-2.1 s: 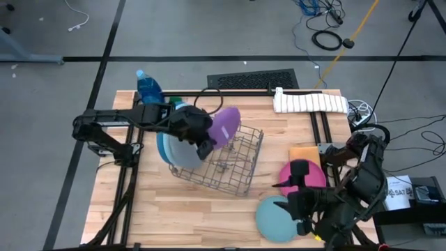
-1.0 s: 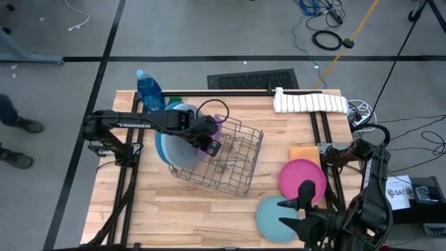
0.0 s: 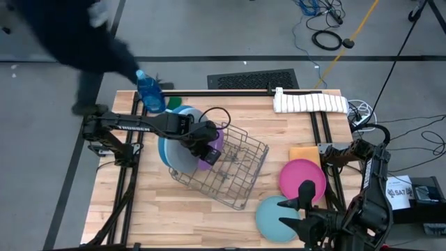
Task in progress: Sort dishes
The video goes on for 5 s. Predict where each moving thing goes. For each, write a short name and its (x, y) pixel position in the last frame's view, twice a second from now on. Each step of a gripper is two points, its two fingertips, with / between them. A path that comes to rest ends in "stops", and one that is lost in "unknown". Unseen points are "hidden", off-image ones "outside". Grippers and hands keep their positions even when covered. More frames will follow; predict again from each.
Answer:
purple plate: (210, 147) (208, 149) (207, 149) (205, 149) (203, 148) stops
robot's left gripper: (210, 157)/(211, 158) (204, 155)/(208, 158) (210, 142)/(215, 147) (211, 145)/(214, 151) (209, 154)/(210, 158) (200, 137)/(202, 141) (212, 139)/(212, 145) (199, 130)/(199, 136) (199, 135)/(200, 140) stops
robot's right gripper: (279, 217)/(278, 204) (279, 217)/(278, 204) (280, 218)/(278, 204) (279, 218)/(278, 204) (276, 217)/(275, 203) (276, 217)/(275, 202) (284, 230)/(286, 217) (275, 243)/(277, 232) (273, 247)/(275, 236) (273, 244)/(275, 233) (273, 234)/(273, 233)

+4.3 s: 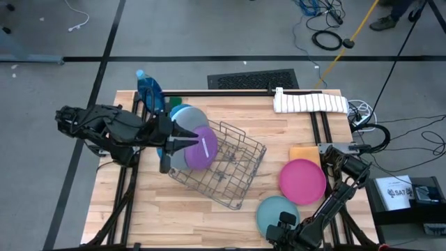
teal plate: (278, 219) (274, 221) (269, 223) (258, 229) (240, 220) (224, 207) (218, 201) (216, 196) (215, 185) (214, 148) (218, 135)
robot's left gripper: (199, 136)/(199, 142) (199, 136)/(199, 142) (201, 142)/(200, 147) (206, 148)/(205, 154) (196, 177)/(193, 183) (197, 186)/(189, 198) (208, 194)/(200, 205) (206, 193)/(205, 195) (201, 190)/(200, 192) (207, 151)/(207, 153) (212, 143)/(213, 144)
robot's right gripper: (273, 245)/(275, 234) (273, 238)/(274, 233) (272, 238)/(272, 238) outside (260, 247)/(260, 247) (247, 233)/(247, 233) (240, 225)/(240, 225) (238, 220)/(237, 219) (245, 218)/(239, 204) (256, 212)/(253, 199) (256, 226)/(252, 214)

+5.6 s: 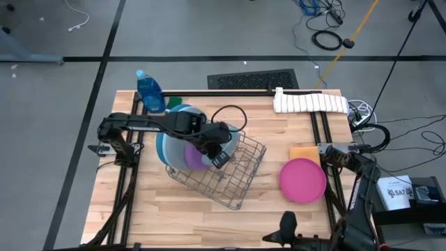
teal plate: (221, 146) (222, 147) (219, 150) (215, 151) (214, 151) (214, 152) (213, 154) (213, 155) (219, 155) stops
robot's left gripper: (218, 153)/(219, 154) (220, 153)/(221, 154) (215, 157)/(216, 158) (213, 158)/(214, 158) (213, 155)/(214, 155) (213, 155)/(215, 157) (216, 153)/(218, 154) (216, 151)/(218, 153) (218, 145)/(222, 149) (220, 133)/(224, 139) (227, 158)/(228, 163)

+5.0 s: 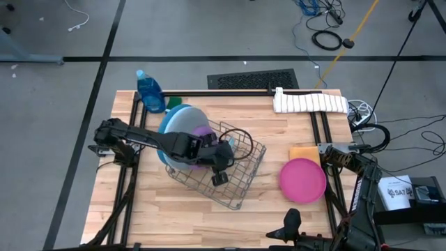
robot's left gripper: (227, 158)/(228, 163) (214, 143)/(215, 147) (203, 134)/(206, 138) (194, 144)/(197, 148) (197, 154)/(199, 158) stops
robot's right gripper: (269, 246)/(267, 235) (269, 246)/(266, 235) (268, 243)/(266, 231) (277, 227)/(279, 216) (290, 216)/(294, 208) (289, 211)/(293, 203) (294, 210)/(299, 200) (295, 208)/(298, 200) (290, 207)/(292, 202) (292, 211)/(296, 200) (302, 213)/(305, 202)

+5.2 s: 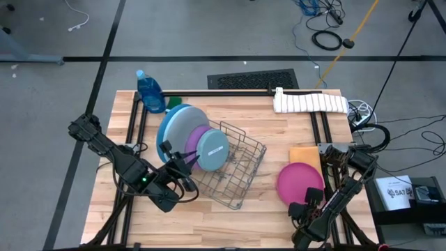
pink plate: (300, 185) (305, 180) (292, 195) (279, 211) (265, 221) (252, 222) (242, 221) (232, 220) (227, 206) (228, 162) (226, 147)
robot's left gripper: (198, 151)/(200, 155) (198, 151)/(200, 155) (198, 152)/(200, 156) (210, 163)/(212, 167) (222, 187)/(222, 195) (222, 203)/(216, 218) (221, 210)/(214, 223) (216, 218)/(214, 220) (212, 213)/(211, 214) (217, 179)/(216, 181) (221, 147)/(222, 148)
robot's right gripper: (308, 212)/(310, 201) (309, 201)/(309, 199) (302, 212)/(302, 212) (285, 232)/(285, 232) (285, 248)/(285, 248) (276, 240)/(276, 240) (264, 235)/(264, 235) (258, 235)/(257, 234) (255, 232)/(249, 216) (267, 193)/(267, 177) (271, 206)/(271, 190)

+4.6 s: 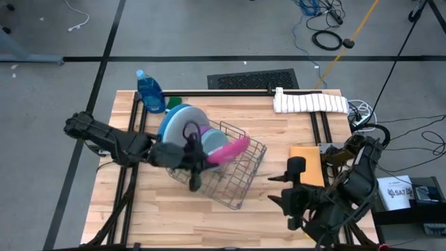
pink plate: (228, 151) (225, 146) (224, 153) (223, 154) (222, 155) (221, 154) (220, 154) (220, 155) (220, 157) (216, 155) (214, 155)
robot's left gripper: (218, 166)/(219, 167) (222, 149)/(222, 149) (223, 154)/(223, 155) (224, 156)/(225, 156) (222, 155)/(223, 155) (219, 153)/(220, 154) (220, 153)/(221, 154) (220, 155)/(221, 156) (218, 155)/(222, 158) (213, 145)/(216, 148) (217, 147)/(218, 153)
robot's right gripper: (268, 195)/(268, 179) (271, 211)/(271, 195) (267, 215)/(269, 201) (268, 217)/(270, 203) stops

